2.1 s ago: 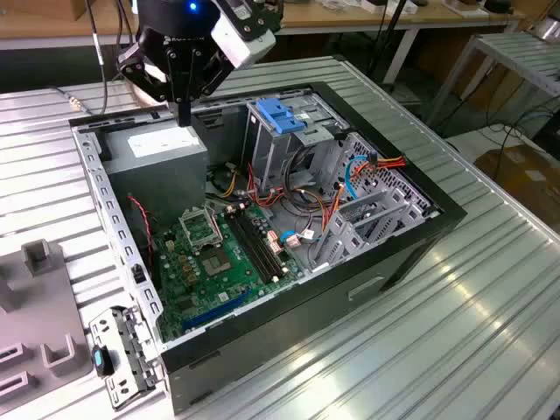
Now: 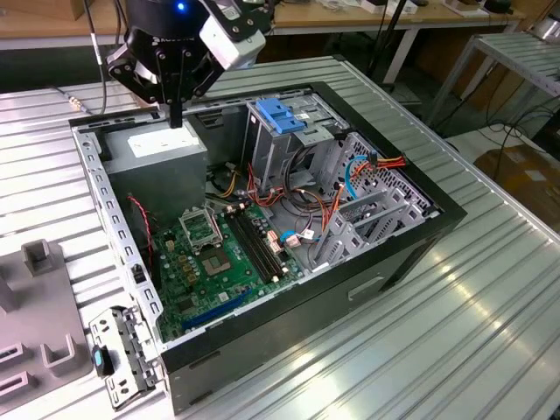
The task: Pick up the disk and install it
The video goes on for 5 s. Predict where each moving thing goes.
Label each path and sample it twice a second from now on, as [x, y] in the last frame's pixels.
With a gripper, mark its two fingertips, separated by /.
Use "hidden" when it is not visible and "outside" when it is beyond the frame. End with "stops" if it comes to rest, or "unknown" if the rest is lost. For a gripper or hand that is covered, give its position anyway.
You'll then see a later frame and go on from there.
gripper: [179, 128]/[178, 128] [178, 128]/[177, 128] [177, 128]/[176, 128] [176, 128]/[175, 128] [175, 129]/[174, 129] [173, 129]/[173, 129] [172, 129]/[171, 129] [171, 129]/[170, 130] [169, 130]/[169, 130] stops

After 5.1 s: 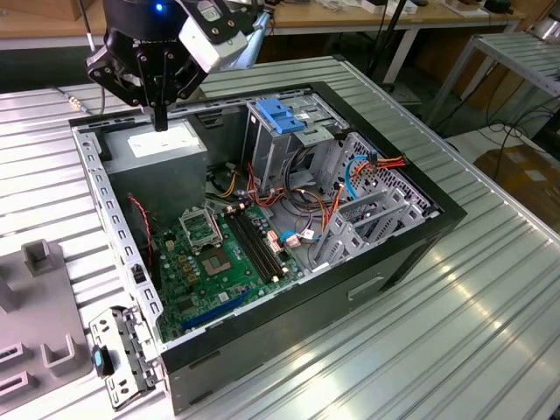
gripper: [164, 131]/[164, 131] [163, 131]/[162, 131] [161, 132]/[160, 132] [159, 132]/[159, 132] [157, 133]/[156, 133] [155, 133]/[155, 133] [154, 133]/[153, 133] [152, 134]/[151, 134] [149, 134]/[149, 134] [147, 135]/[146, 135] [142, 136]/[142, 136]

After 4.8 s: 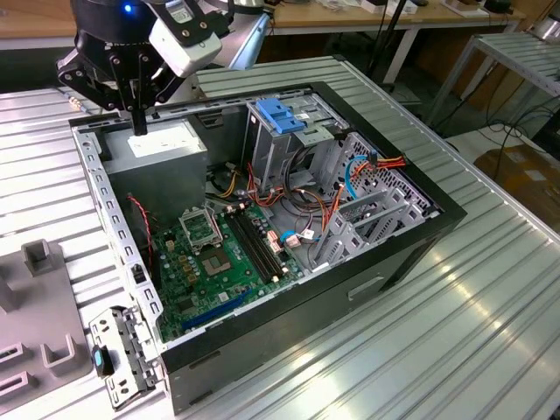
gripper: [144, 135]/[144, 136] [142, 136]/[141, 136] [142, 136]/[141, 136] [143, 139]/[143, 139] [140, 140]/[140, 140] [130, 142]/[129, 142] [121, 144]/[121, 144] [114, 145]/[113, 146] [107, 147]/[106, 147] [97, 149]/[96, 149] [82, 149]/[81, 149]

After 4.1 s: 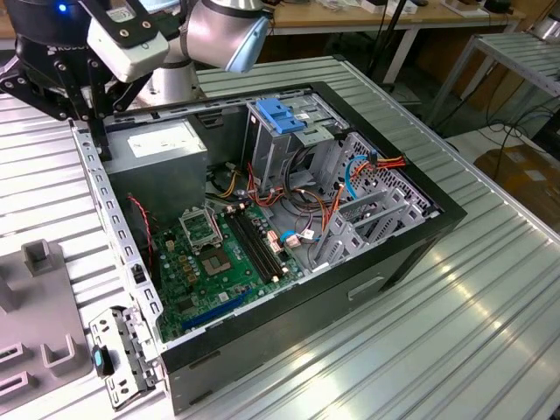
gripper: [106, 147]/[105, 147] [94, 149]/[94, 149] [78, 149]/[77, 149] [65, 150]/[65, 150] [59, 151]/[58, 151] [49, 152]/[48, 153] [41, 152]/[40, 153] [37, 151]/[36, 151] [33, 149]/[33, 149] [30, 148]/[29, 148] [24, 146]/[24, 146]

